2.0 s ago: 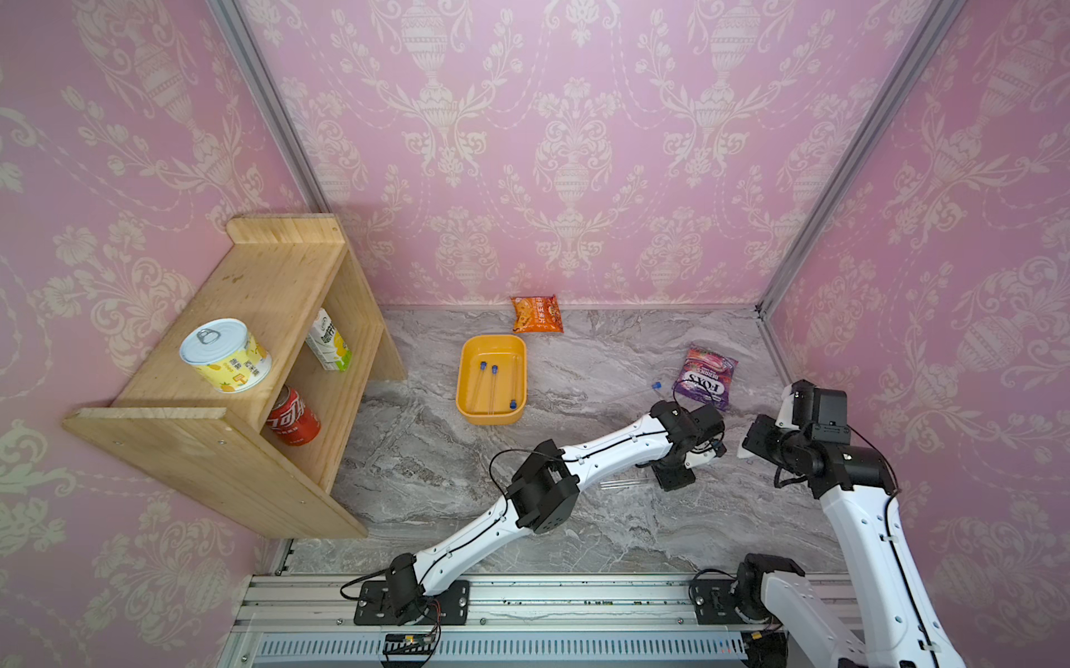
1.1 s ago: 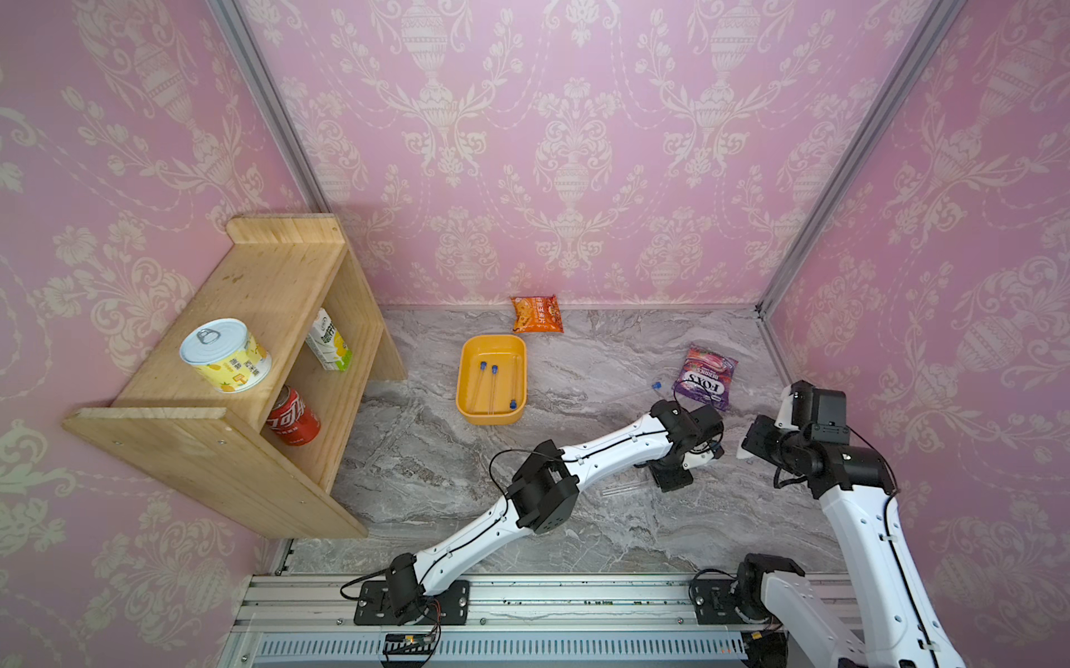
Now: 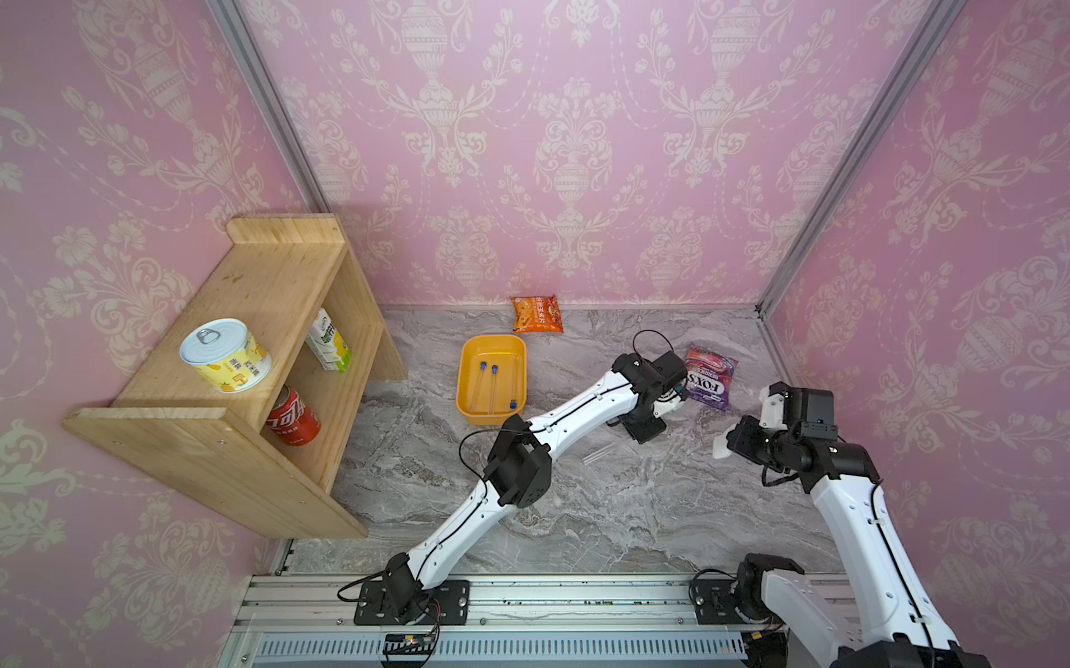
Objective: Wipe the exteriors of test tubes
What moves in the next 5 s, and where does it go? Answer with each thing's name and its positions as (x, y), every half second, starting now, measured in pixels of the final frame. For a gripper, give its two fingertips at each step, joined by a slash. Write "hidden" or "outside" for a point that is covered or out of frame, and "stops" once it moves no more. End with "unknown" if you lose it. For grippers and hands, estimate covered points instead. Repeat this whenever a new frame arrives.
clear test tube: (609, 448) (593, 434) (593, 431) (599, 433) (603, 433) (607, 433) stops
white wipe: (722, 446) (657, 441) (621, 434) (615, 423) (614, 422) (606, 444) (607, 451) (619, 429) (623, 432) (620, 451) (624, 424)
robot's left gripper: (636, 430)/(640, 436) (604, 398)/(610, 402) (611, 402)/(618, 404) (615, 400)/(622, 402) stops
robot's right gripper: (729, 435)/(730, 436) (654, 439)/(655, 440) (622, 428)/(623, 428) (622, 413)/(622, 414) (624, 407)/(624, 407) (615, 431)/(616, 432) (614, 446)/(615, 447) (633, 406)/(634, 406) (633, 422)/(634, 422) (628, 443)/(629, 444) (632, 405)/(633, 406)

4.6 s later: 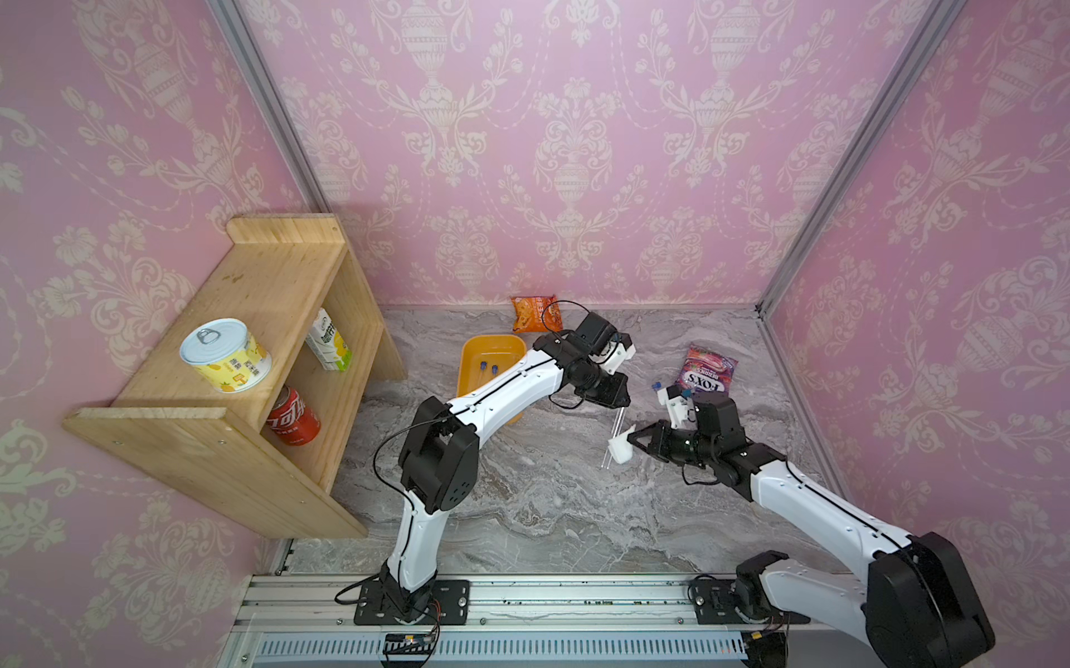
white wipe: (620, 448) (625, 417) (617, 451) (614, 466) (622, 451) (633, 428) (639, 413) (627, 433) (623, 451) stops
robot's right gripper: (628, 437)/(629, 438) (632, 407)/(632, 407) (623, 441)/(624, 441) (617, 460)/(618, 460) (629, 423)/(630, 424) (651, 406)/(652, 406) (649, 401)/(650, 402) (634, 422)/(635, 423) (632, 444)/(632, 444) (637, 433)/(638, 434) (645, 407)/(645, 408)

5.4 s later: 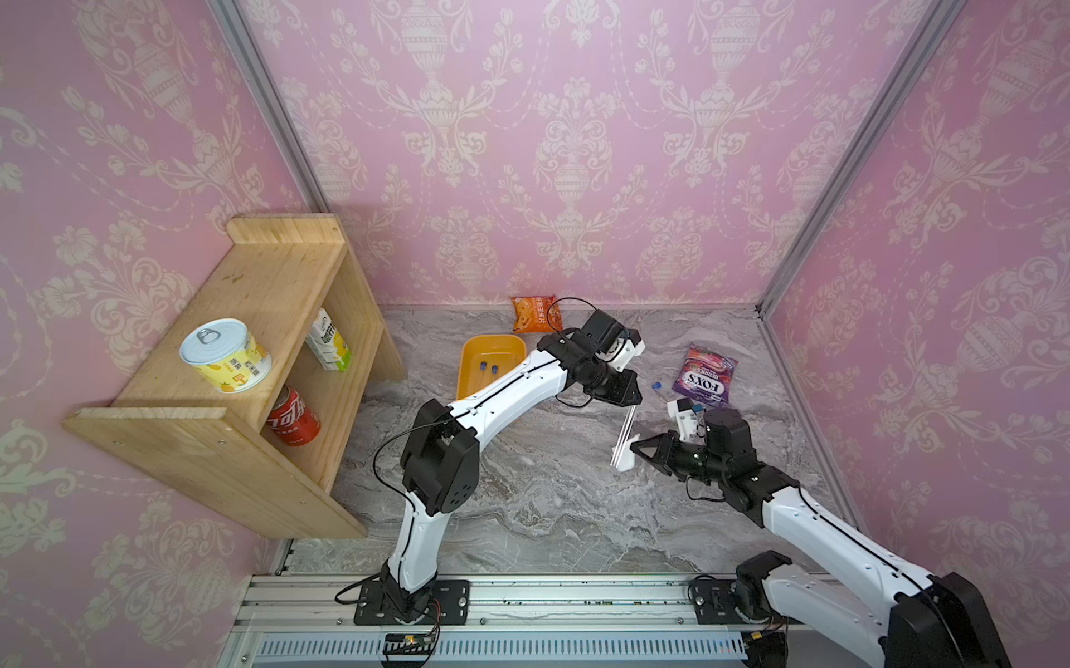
white wipe: (624, 456) (632, 433) (637, 420) (629, 437) (635, 425) (636, 424) (622, 456) (618, 467) (615, 474) (617, 468) (623, 448)
robot's right gripper: (631, 446)/(632, 446) (637, 428)/(638, 429) (643, 409)/(644, 410) (631, 445)/(631, 445) (639, 419)/(640, 419) (643, 409)/(643, 410) (628, 449)/(629, 449) (623, 458)/(624, 458) (622, 462)/(622, 463) (627, 460)/(628, 461) (630, 438)/(631, 438)

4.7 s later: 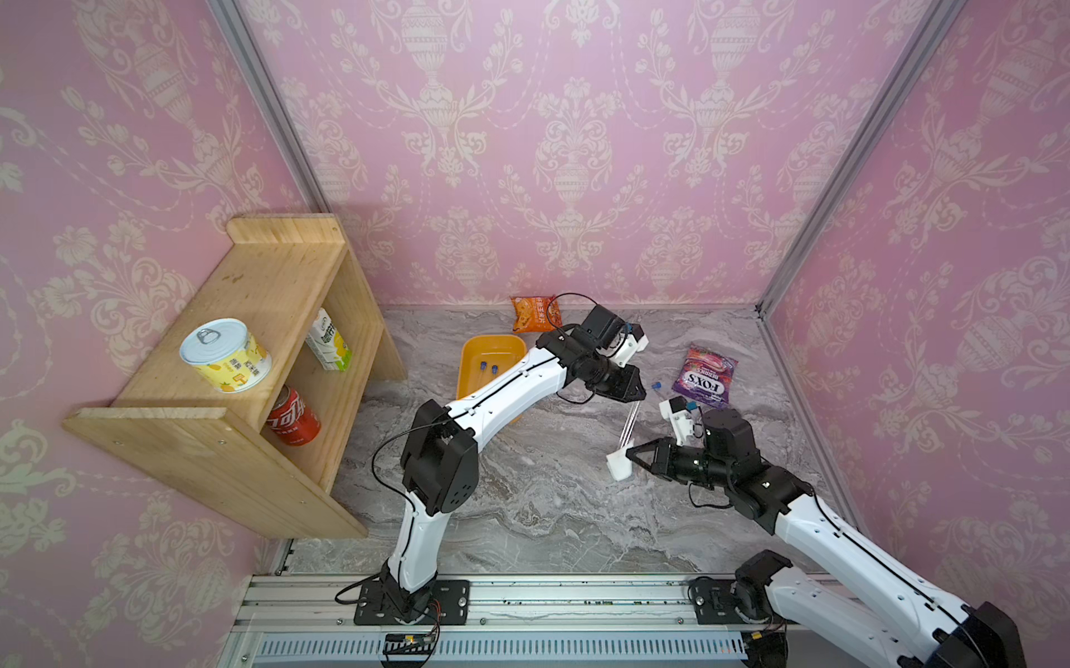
white wipe: (619, 464) (627, 439) (645, 414) (654, 410) (639, 412) (625, 454) (624, 461) (640, 421) (641, 414) (626, 435) (619, 461)
robot's right gripper: (627, 453)/(628, 454) (636, 428)/(637, 428) (653, 406)/(654, 407) (666, 401)/(667, 402) (644, 402)/(645, 402) (631, 444)/(632, 445) (630, 450)/(631, 451) (650, 406)/(650, 406) (648, 403)/(649, 404) (633, 426)/(634, 426) (626, 453)/(627, 453)

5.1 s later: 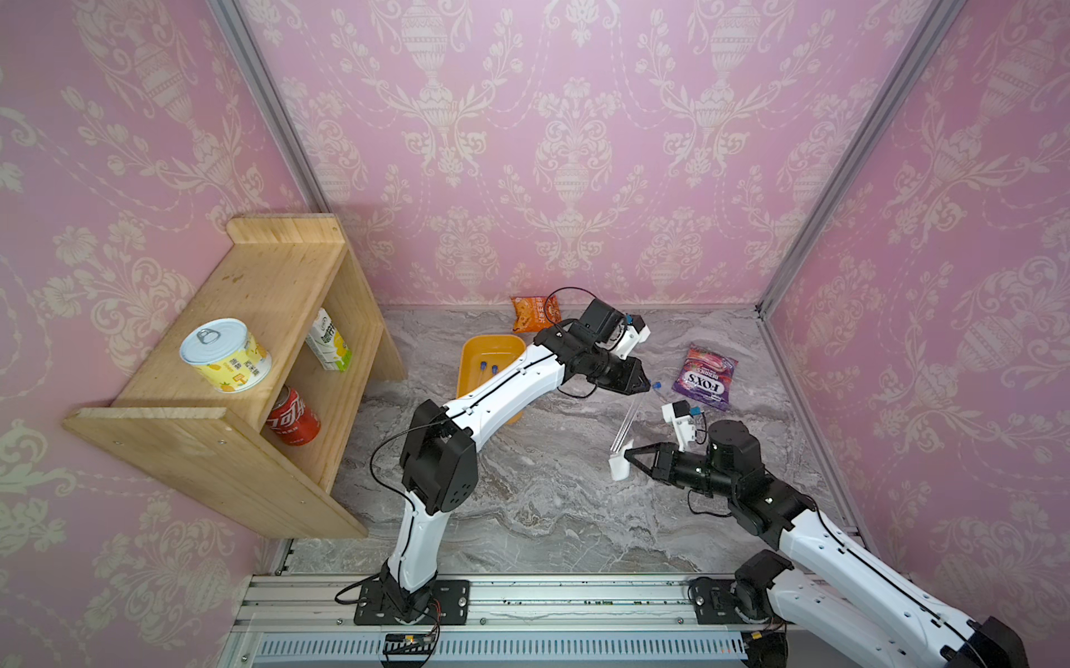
clear test tube: (625, 424) (628, 424) (630, 424) (629, 424) (629, 426) (593, 409) (556, 390) (522, 376) (503, 372) (506, 381) (506, 385)
white wipe: (619, 464) (611, 458) (623, 450) (633, 421) (662, 402) (657, 401) (651, 401) (640, 400) stops
robot's left gripper: (642, 386)/(649, 388) (642, 387)/(649, 388) (642, 387)/(649, 388) (642, 387)/(649, 388) (641, 389)/(647, 390) (616, 389)/(622, 390) (559, 359)/(565, 359) (512, 325)/(518, 324) (500, 341)/(506, 340) (501, 352)/(507, 352) (500, 358)/(507, 358)
robot's right gripper: (625, 454)/(626, 454) (618, 448)/(618, 449) (629, 442)/(630, 442) (639, 412)/(640, 412) (670, 394)/(672, 394) (677, 394)/(678, 394) (659, 394)/(660, 394) (645, 391)/(645, 391) stops

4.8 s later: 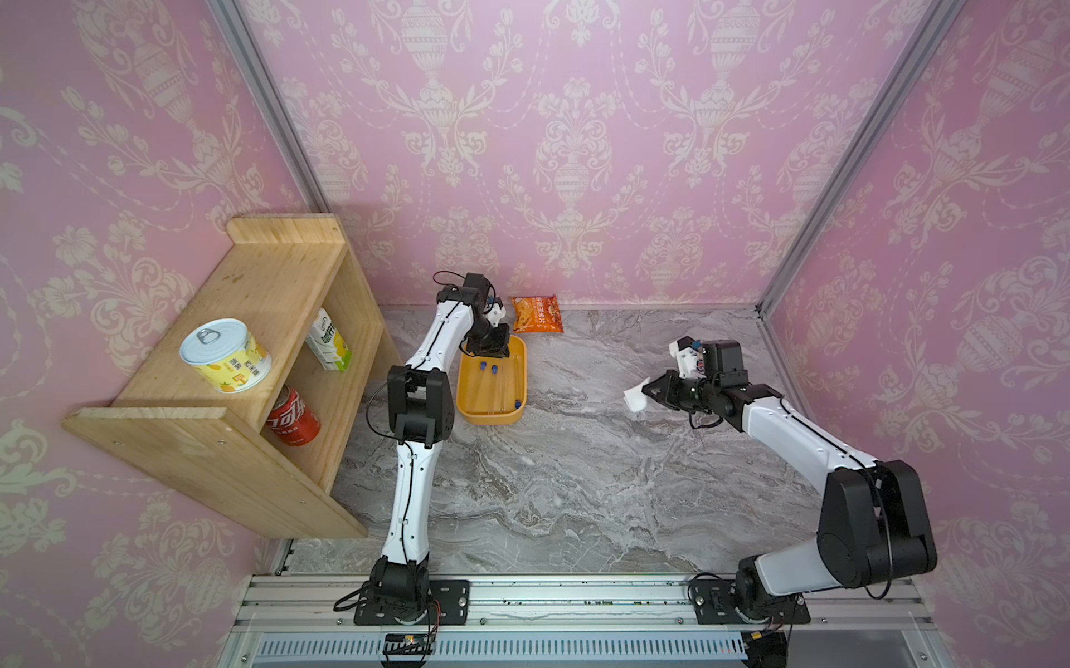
white wipe: (635, 397) (639, 407) (621, 432) (586, 471) stops
robot's left gripper: (501, 356)/(507, 355) (501, 362)/(508, 362) (494, 365)/(513, 364) (482, 364)/(518, 357) (501, 385)/(536, 380) (496, 420)/(530, 414) (495, 423)/(530, 416) (517, 426)/(552, 421) (527, 420)/(560, 416) (539, 422)/(572, 420) (541, 424)/(574, 421)
robot's right gripper: (643, 389)/(644, 389) (645, 393)/(645, 393) (646, 416)/(647, 417) (587, 469)/(588, 469) (553, 455)/(586, 451) (557, 461)/(596, 455) (568, 451)/(608, 441) (640, 377)/(682, 388) (651, 353)/(679, 373) (661, 370)/(676, 385) (655, 375)/(667, 388)

